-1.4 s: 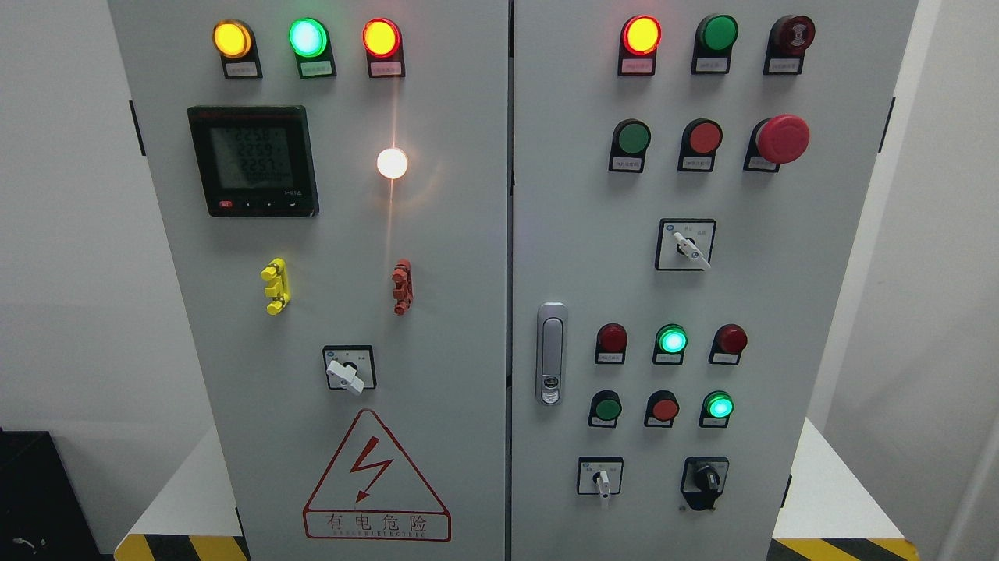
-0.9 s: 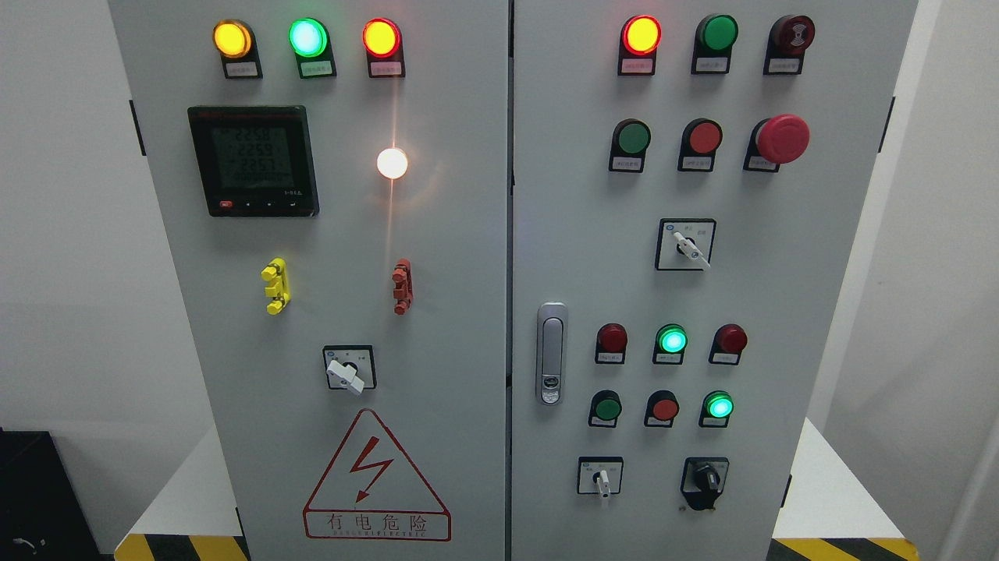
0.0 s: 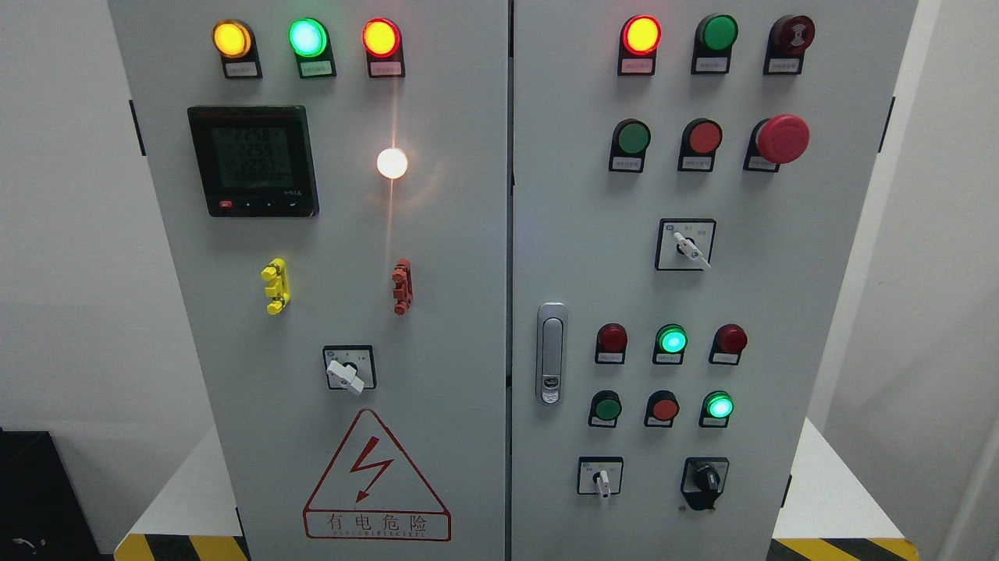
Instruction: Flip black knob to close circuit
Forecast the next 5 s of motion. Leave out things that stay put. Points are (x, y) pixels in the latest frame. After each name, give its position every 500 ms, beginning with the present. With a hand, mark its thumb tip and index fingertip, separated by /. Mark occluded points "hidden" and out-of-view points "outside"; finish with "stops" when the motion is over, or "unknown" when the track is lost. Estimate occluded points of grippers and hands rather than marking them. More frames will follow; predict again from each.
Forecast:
right robot hand: outside outside outside outside outside outside (674, 545)/(737, 545) (677, 520)/(740, 520) (682, 506)/(745, 507) (687, 501)/(750, 504) (692, 497)/(755, 502)

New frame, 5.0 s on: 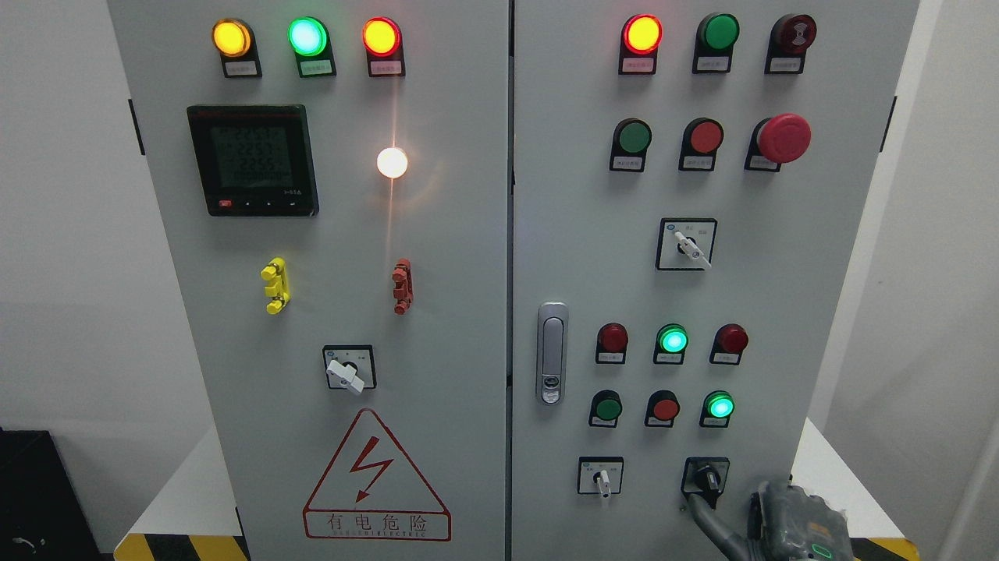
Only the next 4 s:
right robot hand: (692, 497)/(755, 502) (702, 502)/(766, 508) (712, 505)/(773, 506) (716, 504)/(777, 505) (708, 501)/(770, 504) (698, 497)/(762, 502) (699, 522)/(760, 528) (670, 555)/(727, 553) outside

